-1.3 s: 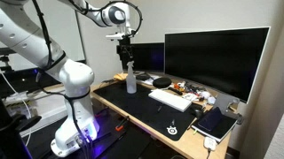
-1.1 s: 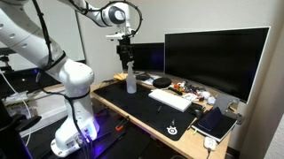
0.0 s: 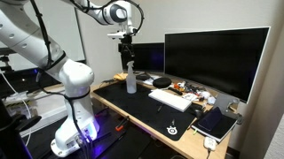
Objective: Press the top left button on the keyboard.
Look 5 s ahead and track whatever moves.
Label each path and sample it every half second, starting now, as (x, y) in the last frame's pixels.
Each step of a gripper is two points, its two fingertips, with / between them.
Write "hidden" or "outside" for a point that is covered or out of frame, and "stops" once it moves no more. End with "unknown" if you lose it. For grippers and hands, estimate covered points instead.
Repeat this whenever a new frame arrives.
gripper: (132, 60)/(124, 58) (140, 60)/(132, 58) (149, 64)/(141, 62) (150, 68)/(148, 68) (150, 70)/(150, 70) (150, 71)/(150, 71) (151, 76)/(151, 76) (153, 80)/(153, 80) (155, 83)/(155, 83) (155, 85)/(155, 85) (156, 87)/(156, 87)

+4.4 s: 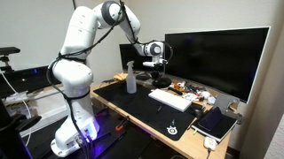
gripper: (155, 84)/(155, 84) (156, 87)/(156, 87) (156, 88)/(156, 88) (156, 88)/(156, 88) (156, 89)/(156, 89) (157, 89)/(156, 89) (157, 89)/(156, 89) (157, 89)/(157, 89) (156, 82)/(156, 82) (153, 76)/(153, 76) (151, 73)/(150, 72)

